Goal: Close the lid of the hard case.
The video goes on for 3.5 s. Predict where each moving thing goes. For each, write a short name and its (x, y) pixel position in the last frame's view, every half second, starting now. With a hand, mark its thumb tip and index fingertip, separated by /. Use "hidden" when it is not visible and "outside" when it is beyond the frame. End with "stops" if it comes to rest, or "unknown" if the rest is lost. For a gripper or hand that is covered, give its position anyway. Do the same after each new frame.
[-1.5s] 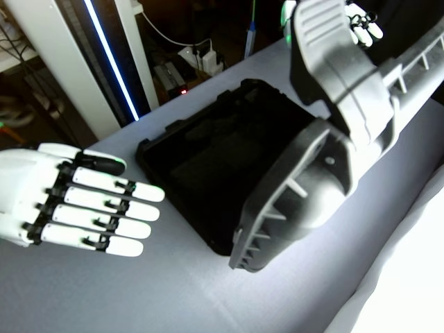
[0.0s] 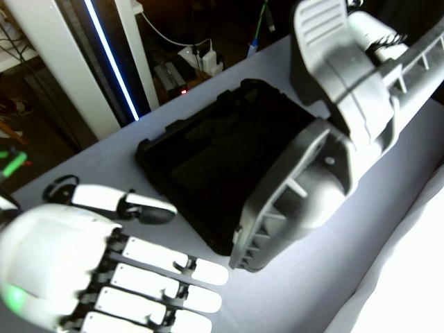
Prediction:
black hard case lid: (350, 144) (347, 141) (343, 138) (340, 135) (300, 122) (262, 120) (245, 128) (242, 135)
left robot hand: (175, 214)/(228, 276) (194, 213)/(255, 275) (213, 212)/(283, 274) (232, 212)/(311, 273) (206, 175)/(295, 212) (176, 136)/(268, 148) (156, 133)/(225, 144) (135, 145)/(188, 153)
right robot hand: (351, 64)/(404, 80) (357, 66)/(412, 74) (362, 68)/(419, 68) (368, 69)/(427, 61) (361, 50)/(419, 55) (341, 27)/(401, 40) (305, 20)/(360, 44) (283, 27)/(329, 53)

